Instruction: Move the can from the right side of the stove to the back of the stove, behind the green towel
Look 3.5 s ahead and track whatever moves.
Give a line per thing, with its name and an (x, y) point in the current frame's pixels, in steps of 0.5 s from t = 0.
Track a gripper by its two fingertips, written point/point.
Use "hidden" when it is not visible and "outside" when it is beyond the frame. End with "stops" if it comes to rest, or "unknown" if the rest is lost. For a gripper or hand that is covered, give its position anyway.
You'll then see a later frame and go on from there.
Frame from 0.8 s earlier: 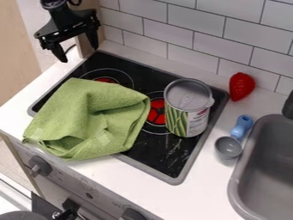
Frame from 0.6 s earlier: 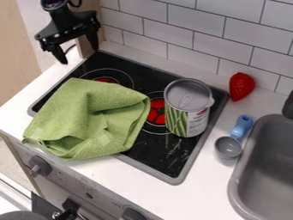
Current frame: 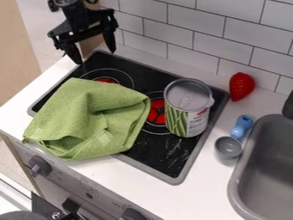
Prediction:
green bean can: (188, 108) (188, 108) (188, 108) (188, 107) (192, 100) (174, 83) (155, 70) (143, 63)
black robot gripper: (80, 64)/(113, 51) (93, 83)/(131, 71) (126, 114)/(171, 109) (155, 130)/(202, 128) (178, 122)/(222, 116) (168, 105)/(205, 92) (149, 95)/(183, 81) (135, 89)/(170, 77)

